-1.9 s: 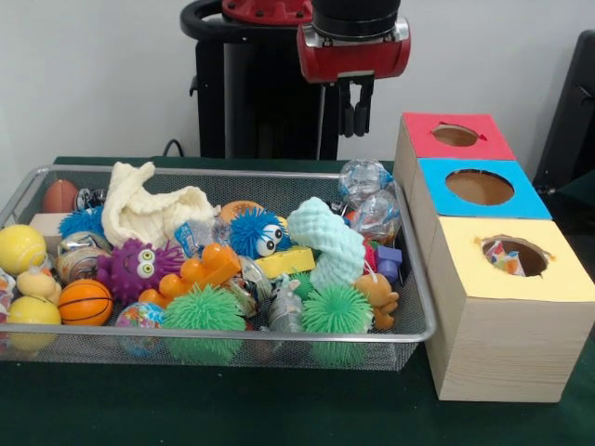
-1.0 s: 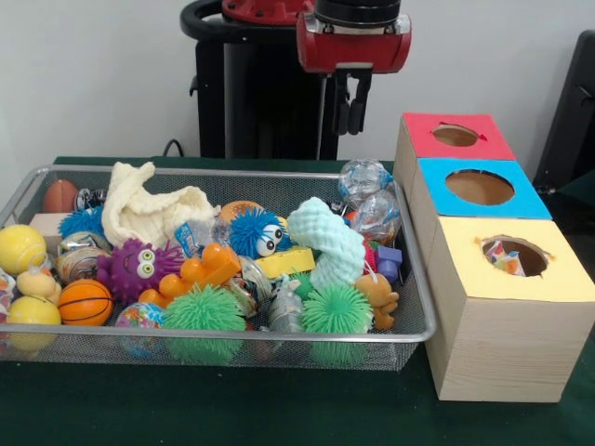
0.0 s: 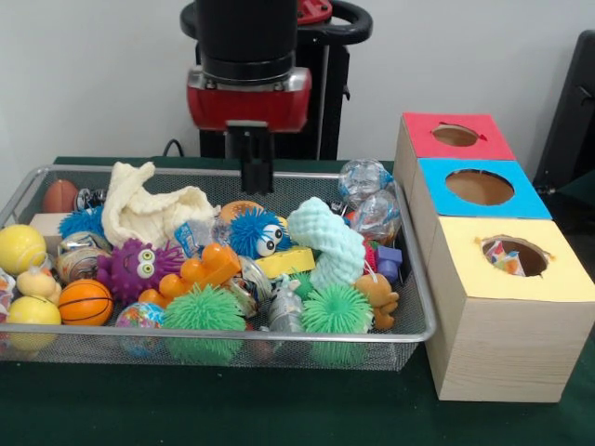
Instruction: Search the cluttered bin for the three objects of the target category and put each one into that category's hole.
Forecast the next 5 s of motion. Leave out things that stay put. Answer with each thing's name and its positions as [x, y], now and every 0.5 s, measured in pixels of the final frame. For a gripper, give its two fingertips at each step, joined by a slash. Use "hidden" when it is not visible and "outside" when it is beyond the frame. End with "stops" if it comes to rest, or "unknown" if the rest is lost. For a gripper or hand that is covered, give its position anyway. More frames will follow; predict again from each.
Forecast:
crumpled polka-dot paper: [4, 301] [4, 301] [4, 301] [4, 301] [4, 301] [4, 301] [4, 301] [4, 301] [3, 305] [2, 316] [2, 322]
gripper: [235, 193]/[235, 193] [160, 158]/[160, 158] [98, 140]/[98, 140] [43, 164]/[6, 159] outside outside [14, 255]/outside [22, 262]/outside [3, 268]/outside outside outside

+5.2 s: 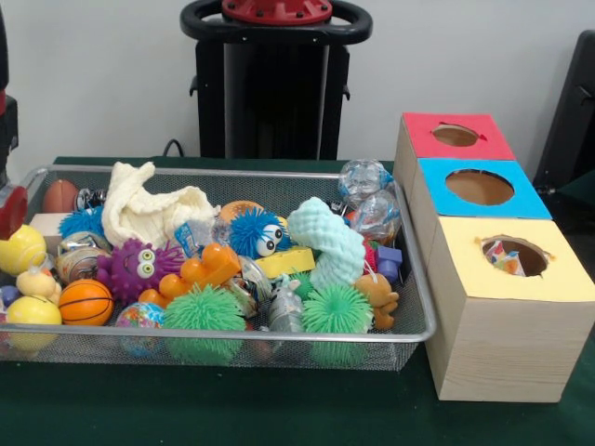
crumpled polka-dot paper: [2, 322] [2, 322] [2, 318] hidden hidden [5, 177] [13, 177] [45, 178] [89, 185] [89, 209] [74, 227]
gripper: outside outside outside outside outside outside outside [32, 144]/[32, 144] [93, 145]/[93, 145] [92, 174]/[92, 174] [30, 217]/[30, 217]

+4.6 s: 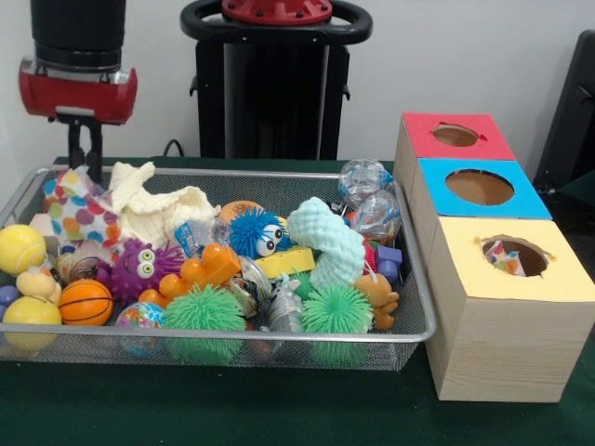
crumpled polka-dot paper: [82, 216] [73, 230] [138, 213] [242, 190] [257, 206] [274, 201] [403, 165] [446, 154] [397, 169] [385, 172] [422, 158]
gripper: [80, 186]/[80, 186] [28, 217]/[28, 217] [101, 189]/[101, 189] [238, 143]/[238, 143] [260, 162]/[260, 162] [241, 174]/[241, 174] [378, 135]/[378, 135] [453, 116]/[453, 116] [379, 133]/[379, 133] [372, 138]/[372, 138] [418, 127]/[418, 127]

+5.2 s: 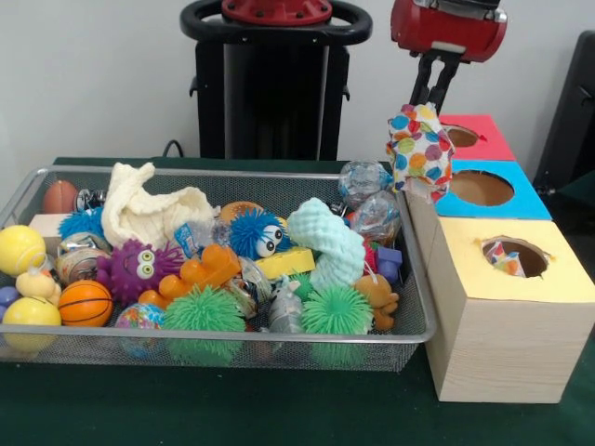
crumpled polka-dot paper: [420, 152] [417, 141] [433, 139] [460, 154] [444, 166] [430, 176] [453, 174] [509, 168] [541, 174] [545, 196] [564, 201]
gripper: [415, 115]/[415, 115] [413, 98]/[413, 98] [437, 101]/[437, 101] [458, 116]/[458, 116] [438, 127]/[438, 127] [424, 140]/[424, 140] [455, 135]/[455, 135] [515, 130]/[515, 130] [536, 143]/[536, 143] [538, 175]/[538, 175] [565, 174]/[565, 174]

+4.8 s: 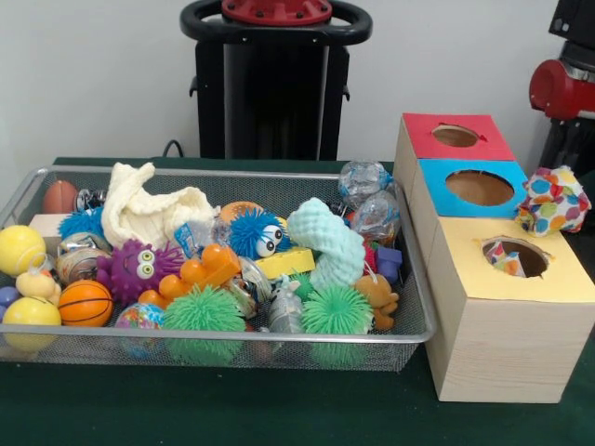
crumpled polka-dot paper: [552, 201] [576, 201] [582, 205] [547, 213] [526, 231] [491, 253] [344, 270] [303, 255] [288, 234] [298, 225] [335, 234]
gripper: [548, 178]/[548, 178] [574, 173]/[574, 173] [584, 176]/[584, 176] [534, 175]/[534, 175] [514, 194]/[514, 194] [476, 220]/[476, 220] [335, 235]/[335, 235] [293, 215]/[293, 215] [283, 188]/[283, 188] [292, 180]/[292, 180] [331, 194]/[331, 194]

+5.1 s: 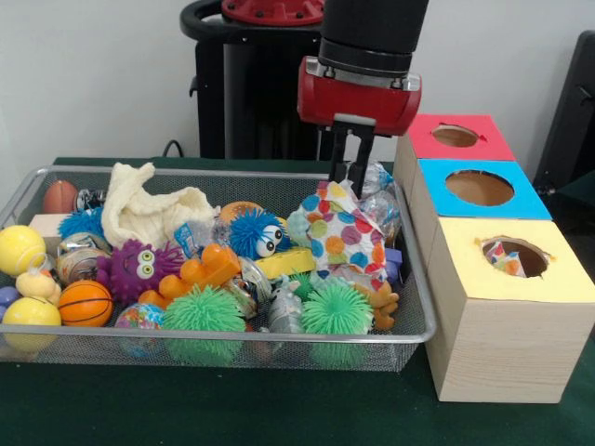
crumpled polka-dot paper: [343, 236] [374, 237] [430, 220] [461, 217] [474, 219] [469, 227] [471, 237] [484, 243] [488, 244] [479, 243] [476, 243]
gripper: [337, 196]/[337, 196] [366, 198]/[366, 198] [421, 185]/[421, 185] [462, 176]/[462, 176] [462, 180]/[462, 180] [451, 195]/[451, 195] [455, 206]/[455, 206] [473, 212]/[473, 212] [479, 212]/[479, 212] [467, 211]/[467, 211] [459, 210]/[459, 210]

